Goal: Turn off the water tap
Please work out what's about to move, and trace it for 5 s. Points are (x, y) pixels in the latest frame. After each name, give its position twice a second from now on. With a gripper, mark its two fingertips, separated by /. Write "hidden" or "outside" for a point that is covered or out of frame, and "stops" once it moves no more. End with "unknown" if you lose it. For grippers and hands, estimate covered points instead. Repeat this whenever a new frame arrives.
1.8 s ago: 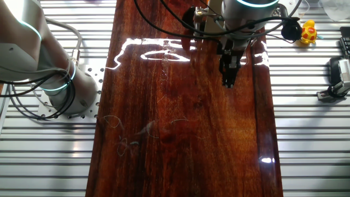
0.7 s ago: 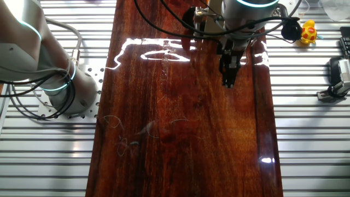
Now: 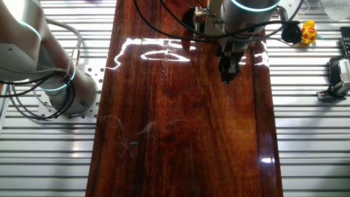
gripper: (222, 62)/(224, 78) (223, 68)/(223, 72) stops

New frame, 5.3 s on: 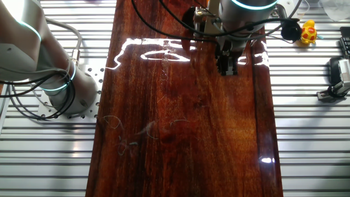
gripper: (220, 70)/(220, 70) (221, 70)/(221, 70) (221, 54)/(221, 54) (217, 40)/(217, 40) (218, 39)/(218, 39) (216, 24)/(218, 28) (216, 22)/(217, 28) (217, 19)/(218, 28) (217, 18)/(218, 29) (217, 16)/(217, 28) (215, 13)/(215, 24)

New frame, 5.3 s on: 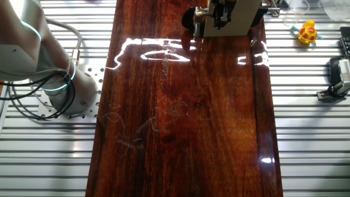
metal tap handle: (205, 14) (205, 14) (205, 14) (205, 14) (204, 15) (203, 15) (202, 16) (201, 17) (198, 17) (196, 16) (195, 15)
gripper: (215, 13)/(215, 24) (214, 12)/(214, 23) (214, 13)/(214, 24) (214, 14)/(214, 25) (213, 17)/(213, 27) (211, 18)/(211, 29) (211, 20)/(211, 31) (209, 24)/(210, 35) (205, 25)/(206, 37) (200, 27)/(200, 38) (200, 28)/(201, 39)

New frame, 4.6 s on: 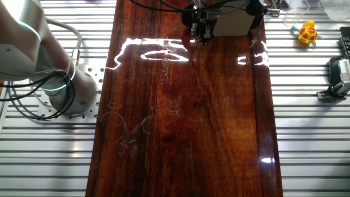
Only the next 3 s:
gripper: (199, 28)/(200, 39) (200, 28)/(202, 39) (208, 27)/(211, 38) (211, 30)/(213, 36) (211, 35)/(211, 35) (210, 51)/(210, 51) (210, 53)/(210, 53)

